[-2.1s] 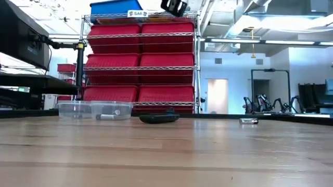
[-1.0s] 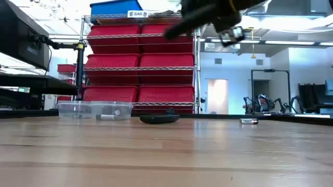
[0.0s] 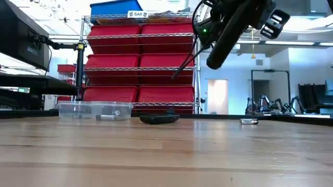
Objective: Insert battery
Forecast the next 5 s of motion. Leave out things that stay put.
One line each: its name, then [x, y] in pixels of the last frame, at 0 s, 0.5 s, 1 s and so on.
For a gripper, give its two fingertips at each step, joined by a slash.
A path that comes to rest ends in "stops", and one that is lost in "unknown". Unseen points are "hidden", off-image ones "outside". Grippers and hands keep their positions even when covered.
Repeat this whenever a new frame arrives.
black flashlight: [240, 22] [226, 52] [250, 101] [280, 110] [279, 113] [277, 116] [272, 116] [251, 116] [236, 115] [226, 115] [214, 114]
silver and black battery: [249, 122] [249, 122] [249, 122] [249, 122] [249, 122] [249, 122] [249, 122] [241, 121] [225, 121] [212, 120] [202, 119]
right gripper: [251, 17]/[240, 11] [233, 58]/[227, 46] [249, 112]/[258, 111] [272, 123]/[284, 124] [269, 122]/[285, 124] [266, 122]/[285, 124] [260, 92]/[275, 96] [244, 67]/[256, 77] [229, 56]/[239, 69] [216, 44]/[224, 59] [219, 40]/[224, 55]

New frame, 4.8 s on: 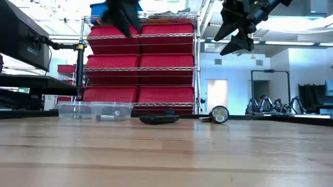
black flashlight: [219, 114] [206, 114] [197, 114] [197, 114] [204, 114] [213, 114] [222, 114] [225, 114] [223, 114] [219, 114] [212, 114]
silver and black battery: [206, 119] [195, 119] [188, 118] [184, 118] stops
black remote control: [159, 119] [159, 119] [158, 119] [157, 102] hidden hidden hidden hidden hidden hidden hidden
left gripper: [129, 37]/[139, 30] [145, 88]/[158, 85] [150, 117]/[164, 116] [151, 103]/[163, 104] outside outside outside outside outside outside outside
right gripper: [214, 41]/[221, 55] [226, 40]/[228, 55] [237, 45]/[236, 58] [238, 46]/[237, 59] [226, 10]/[246, 23] outside outside outside outside outside [212, 0]/[219, 0]

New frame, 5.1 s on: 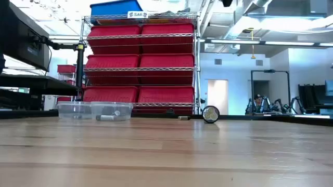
black remote control: hidden hidden hidden hidden hidden hidden [184, 20] [183, 65] [177, 115] [170, 118] [164, 120]
black battery cover: hidden hidden hidden hidden hidden hidden [59, 113] [1, 117] stops
left gripper: outside outside outside outside outside outside [178, 21]/[191, 16] [179, 66]/[193, 60] [175, 115]/[189, 110] [168, 122]/[182, 116] [161, 125]/[174, 119]
right gripper: [212, 0]/[219, 0] [210, 0]/[217, 0] [207, 0]/[214, 0] [200, 0]/[208, 0] [196, 0]/[203, 0] [197, 13]/[203, 13] [209, 33]/[213, 34] [221, 33]/[224, 34] [224, 32]/[227, 34] [225, 31]/[228, 34] [227, 33]/[229, 35]

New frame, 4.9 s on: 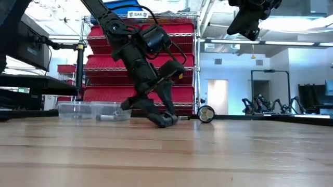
small silver battery: [78, 116] [78, 116] [78, 116] [78, 116] [78, 116] [78, 116] [78, 116] [79, 116] [99, 74] [138, 45] [158, 80]
left gripper: [163, 126]/[175, 119] [160, 116]/[174, 108] [147, 99]/[157, 91] [103, 88]/[110, 85] [80, 95]/[86, 94] [76, 110]/[83, 110] [75, 116]/[81, 116] [78, 116]/[81, 115] [99, 73]/[103, 72] [137, 46]/[142, 44] [158, 79]/[162, 77]
right gripper: [227, 33]/[229, 35] [227, 33]/[230, 35] [228, 33]/[231, 35] [228, 35]/[231, 37] [231, 40]/[233, 42] [235, 44]/[238, 46] [236, 44]/[239, 46] [238, 46]/[241, 48] [238, 46]/[241, 48] [223, 49]/[226, 51] [220, 75]/[223, 79]

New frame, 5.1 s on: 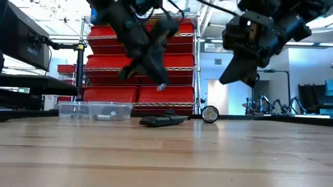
small silver battery: [162, 87] [158, 97] [155, 107] [158, 114] [157, 116] [155, 117] [152, 117] [151, 117] stops
left gripper: [162, 86]/[166, 84] [159, 97]/[164, 94] [156, 105]/[161, 102] [159, 115]/[164, 112] [159, 117]/[163, 115] [154, 117]/[160, 115] [150, 117]/[156, 115] [147, 117]/[154, 115] [145, 116]/[152, 115] [146, 116]/[152, 115] [148, 116]/[153, 115]
right gripper: [219, 81]/[223, 84] [222, 86]/[225, 89] [222, 86]/[225, 89] [223, 88]/[227, 91] [225, 90]/[228, 93] [225, 90]/[229, 93] [225, 90]/[229, 93] [226, 91]/[230, 94] [227, 91]/[230, 94] stops

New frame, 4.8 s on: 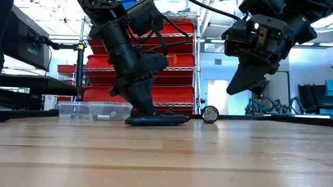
small silver battery: [75, 116] [75, 116] [75, 116] [75, 116] [75, 116] [75, 116] [78, 116] [82, 111] [93, 98] [110, 76] [121, 63]
left gripper: [147, 116]/[152, 115] [148, 116]/[153, 115] [145, 118]/[150, 117] [134, 91]/[138, 90] [104, 81]/[108, 80] [79, 100]/[83, 99] [78, 113]/[83, 112] [81, 111]/[85, 110] [90, 98]/[94, 97] [107, 77]/[110, 75] [117, 64]/[120, 62]
right gripper: [227, 91]/[231, 95] [229, 95]/[233, 98] [231, 96]/[234, 99] [227, 95]/[231, 99] [221, 96]/[224, 99] [215, 96]/[219, 99] stops

